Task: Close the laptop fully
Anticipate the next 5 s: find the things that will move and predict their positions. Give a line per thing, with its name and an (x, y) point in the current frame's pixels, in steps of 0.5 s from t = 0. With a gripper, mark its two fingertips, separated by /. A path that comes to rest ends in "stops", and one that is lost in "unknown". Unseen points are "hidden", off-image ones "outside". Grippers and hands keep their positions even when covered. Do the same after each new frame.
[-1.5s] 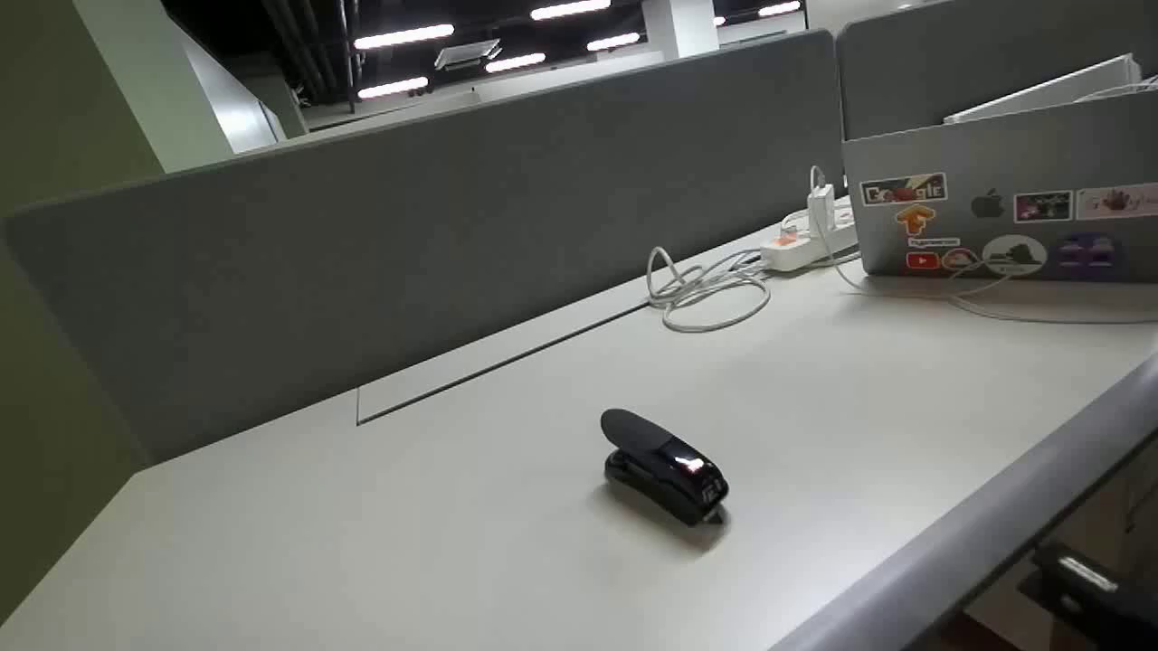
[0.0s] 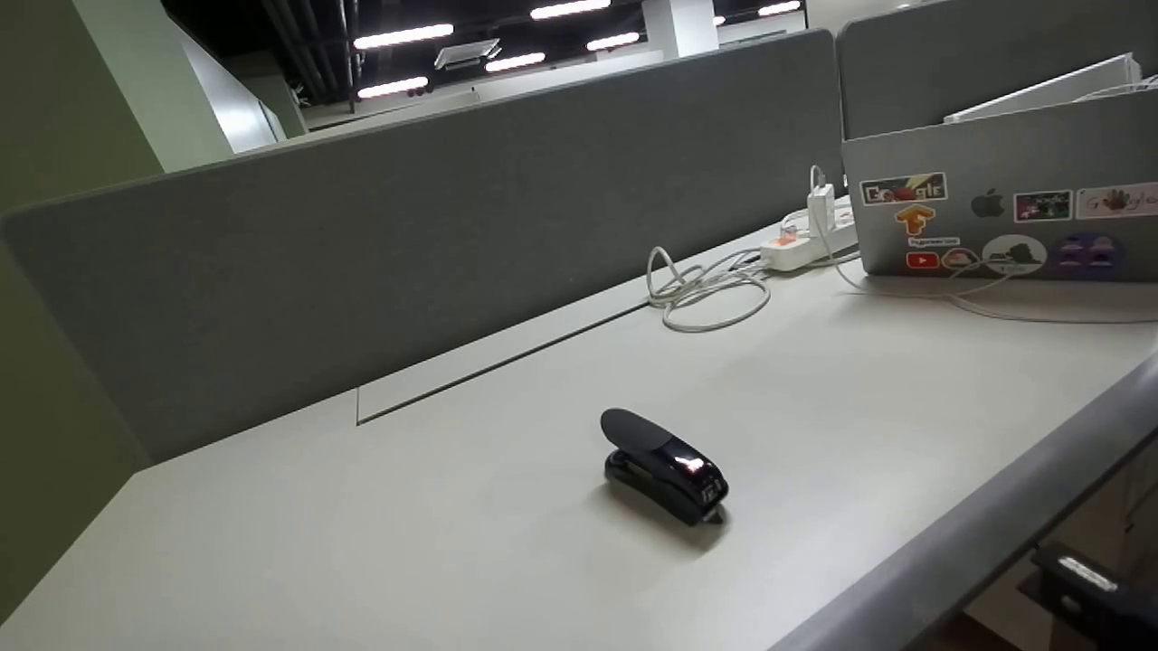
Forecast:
silver laptop with stickers: (1006, 195) (1006, 195) (1006, 195) (1006, 195) (1006, 195) (1009, 195) (1013, 194) (1018, 194) (1022, 204) (1024, 221) (1024, 238)
black robot gripper: outside (916, 85)/(997, 52) (929, 108)/(1012, 74) (961, 136)/(1038, 103) (978, 153)/(1048, 121) (993, 152)/(1065, 123) (1014, 144)/(1095, 116) (1034, 136)/(1125, 110) (1046, 149)/(1143, 130) (1052, 170)/(1151, 162) (1066, 198)/(1156, 195)

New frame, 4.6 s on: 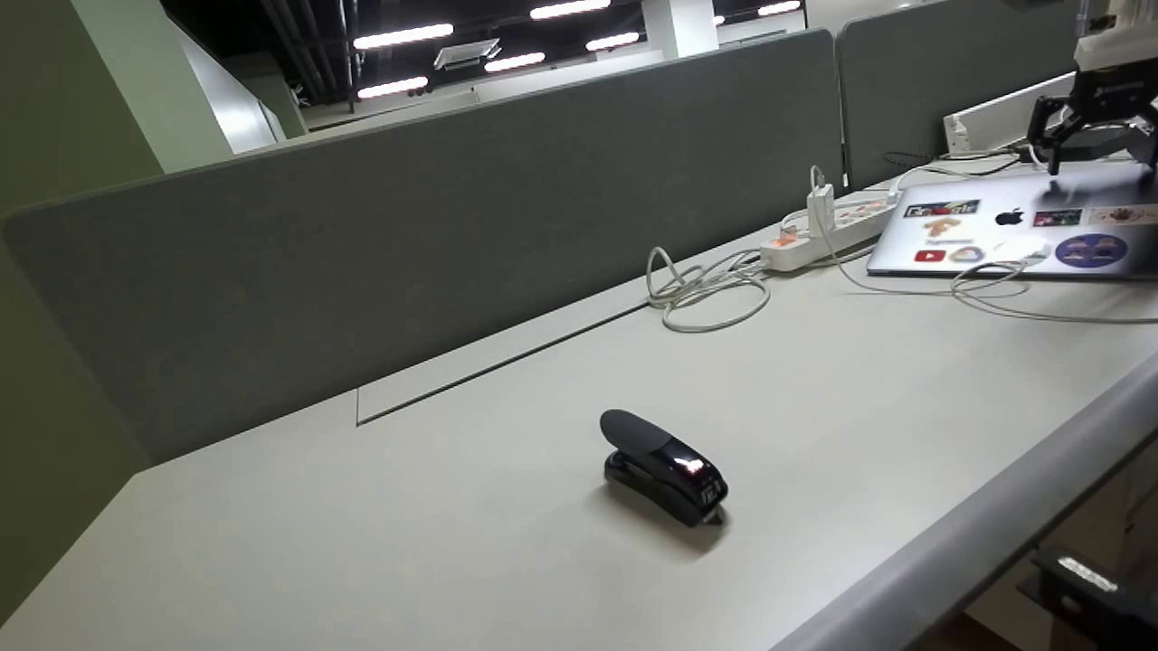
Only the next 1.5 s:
silver laptop with stickers: (1024, 224) (1024, 241) stops
black robot gripper: (1053, 174)/(1153, 168) (1068, 204)/(1156, 200) (1077, 221)/(1156, 217) (1042, 193)/(1129, 187)

